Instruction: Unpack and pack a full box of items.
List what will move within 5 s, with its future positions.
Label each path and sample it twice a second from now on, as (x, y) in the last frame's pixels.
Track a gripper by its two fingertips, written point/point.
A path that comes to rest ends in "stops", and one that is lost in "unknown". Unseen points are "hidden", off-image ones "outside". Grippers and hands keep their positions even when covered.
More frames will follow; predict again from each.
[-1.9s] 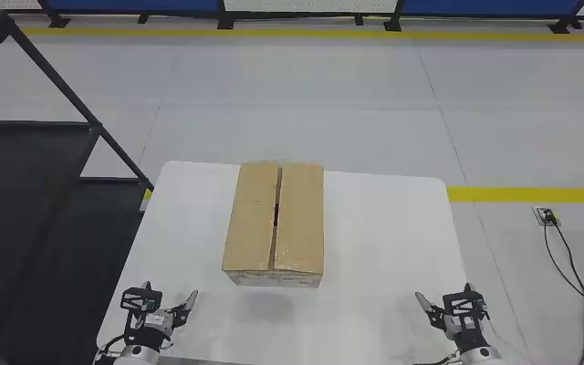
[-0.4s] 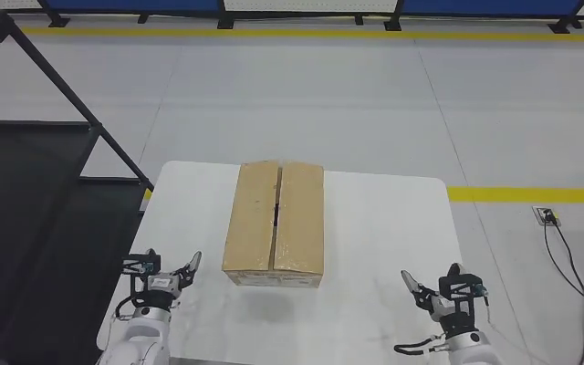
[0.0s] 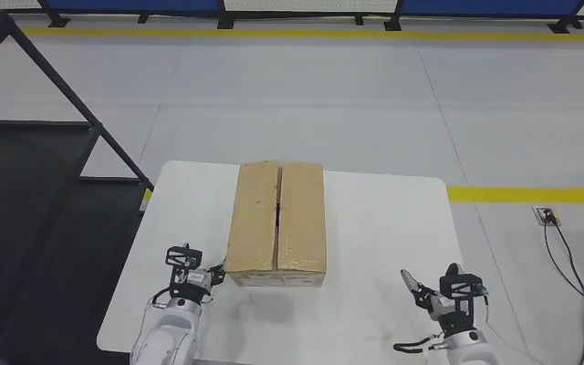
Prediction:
brown cardboard box: (277, 225) (294, 224) (299, 223) (303, 220) (305, 219) (305, 219) (305, 219) (305, 219) (305, 217) (307, 215) (311, 215)
robot's left gripper: (181, 246)/(233, 255) (214, 244)/(263, 263) (230, 245)/(278, 268) (261, 248)/(305, 281) (231, 242)/(280, 271) (153, 240)/(208, 248) (154, 220)/(206, 221) (167, 199)/(215, 194) (172, 189)/(219, 183) (191, 186)/(237, 189) (210, 189)/(254, 200)
robot's right gripper: (397, 273)/(453, 266) (405, 273)/(461, 268) (415, 271)/(471, 269) (425, 272)/(481, 272) (424, 276)/(481, 274) (381, 279)/(438, 275) (333, 301)/(386, 277) (305, 296)/(362, 277) (299, 282)/(355, 268) (313, 274)/(369, 266) (320, 279)/(369, 267)

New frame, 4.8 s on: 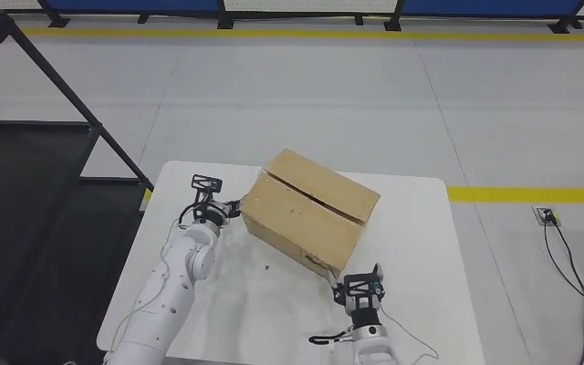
brown cardboard box: (309, 214) (315, 216) (319, 219) (324, 222) stops
robot's left gripper: (205, 188)/(250, 196) (215, 192)/(258, 206) (216, 200)/(259, 217) (223, 206)/(266, 227) (201, 207)/(247, 218) (209, 186)/(253, 200) (226, 179)/(267, 199) (213, 171)/(258, 183) (205, 183)/(251, 194) (217, 186)/(260, 203) (200, 176)/(247, 181)
robot's right gripper: (322, 271)/(376, 266) (325, 280)/(373, 266) (362, 252)/(399, 250) (387, 228)/(416, 230) (399, 225)/(416, 227) (423, 265)/(436, 256) (436, 279)/(451, 271) (433, 276)/(449, 269) (426, 269)/(442, 263) (428, 272)/(444, 267) (428, 277)/(445, 271)

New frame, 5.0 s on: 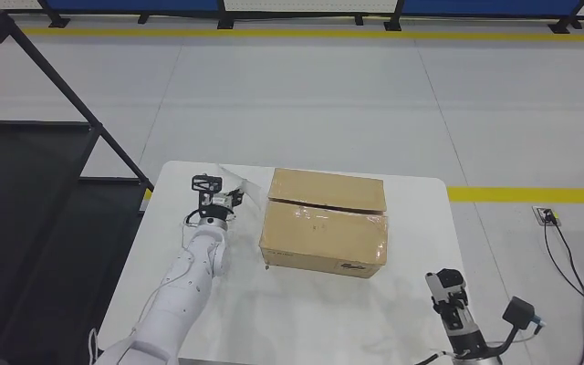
robot's left gripper: (200, 176)/(247, 181) (181, 180)/(229, 179) (168, 201)/(214, 192) (152, 217)/(199, 202) (144, 222)/(191, 206) (123, 230)/(169, 207) (110, 240)/(152, 211) (133, 223)/(175, 206) (159, 218)/(203, 217) (165, 216)/(211, 214) (175, 208)/(221, 212)
robot's right gripper: (428, 277)/(445, 271) (420, 271)/(437, 264) (416, 268)/(433, 261) (409, 265)/(427, 257) (404, 260)/(421, 251) (400, 258)/(418, 249) (394, 256)/(414, 248) (395, 250)/(415, 247) (387, 203)/(400, 213) (390, 212)/(388, 216) (409, 261)/(391, 244)

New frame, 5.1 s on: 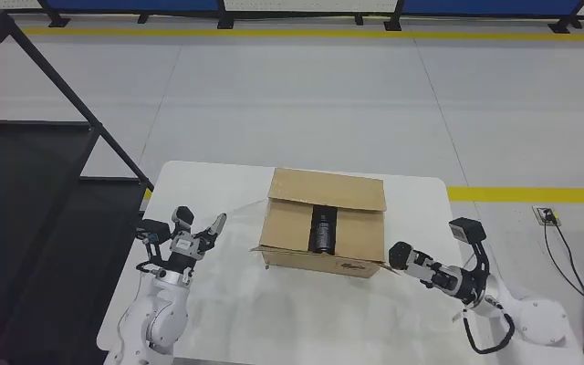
brown cardboard box: (325, 223) (323, 232) (323, 234) (323, 234) (323, 232) (322, 227) (322, 223) (322, 222) (321, 228) (319, 234) (318, 239)
robot's left gripper: (180, 208)/(226, 216) (208, 222)/(249, 252) (222, 229)/(264, 259) (224, 229)/(266, 258) (222, 226)/(264, 251) (221, 223)/(262, 247) (226, 225)/(267, 250) (230, 227)/(270, 253) (218, 222)/(260, 242) (200, 213)/(246, 221) (216, 217)/(260, 233)
robot's right gripper: (408, 270)/(390, 250) (380, 301)/(381, 276) (369, 227)/(367, 245) (377, 181)/(374, 211) (365, 146)/(374, 176) (354, 132)/(369, 163) (364, 118)/(375, 153) (353, 116)/(367, 153) (345, 124)/(362, 160) (335, 129)/(355, 164) (328, 136)/(350, 168)

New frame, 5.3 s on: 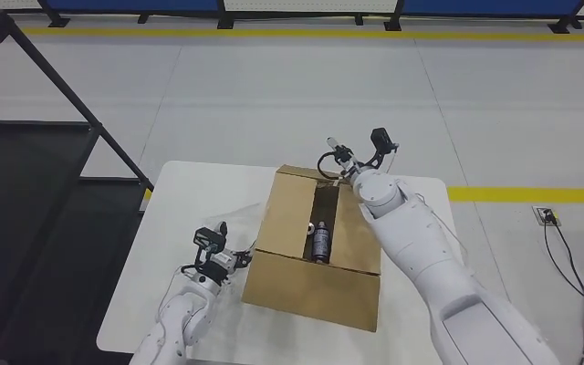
robot's left gripper: (219, 222)/(263, 242) (196, 219)/(241, 230) (203, 216)/(247, 228) (199, 216)/(242, 227) (192, 202)/(236, 209) (170, 200)/(213, 196) (157, 211)/(197, 199) (149, 218)/(187, 200) (149, 208)/(184, 193) (169, 215)/(215, 220) (196, 220)/(245, 241)
robot's right gripper: (327, 136)/(348, 168) (320, 140)/(334, 168) (331, 175)/(336, 196) (331, 185)/(343, 204) (331, 189)/(341, 206) (334, 187)/(343, 205) (332, 186)/(342, 204) (333, 187)/(343, 204) (306, 201)/(327, 216) (284, 201)/(310, 219) (279, 181)/(294, 207)

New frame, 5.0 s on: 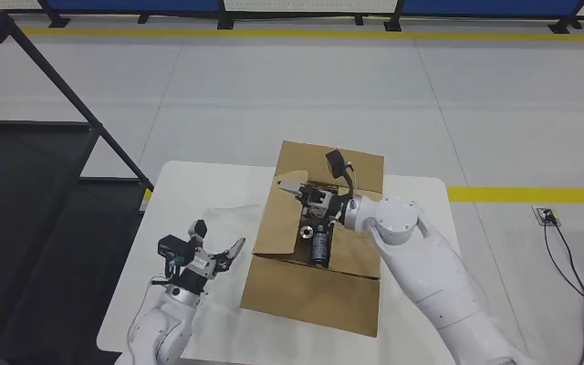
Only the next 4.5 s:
robot's left gripper: (196, 220)/(245, 241) (212, 225)/(262, 251) (192, 214)/(241, 223) (164, 223)/(210, 221) (169, 225)/(216, 226) (146, 202)/(200, 204) (234, 186)/(287, 209) (280, 194)/(326, 213) (312, 219)/(352, 235) (328, 237)/(363, 247)
robot's right gripper: (279, 181)/(294, 207) (254, 171)/(269, 198) (258, 174)/(269, 195) (319, 180)/(317, 195) (342, 183)/(335, 197) (361, 187)/(351, 198) (423, 216)/(406, 213) (440, 231)/(423, 222) (472, 237)/(448, 221) (494, 235)/(466, 222)

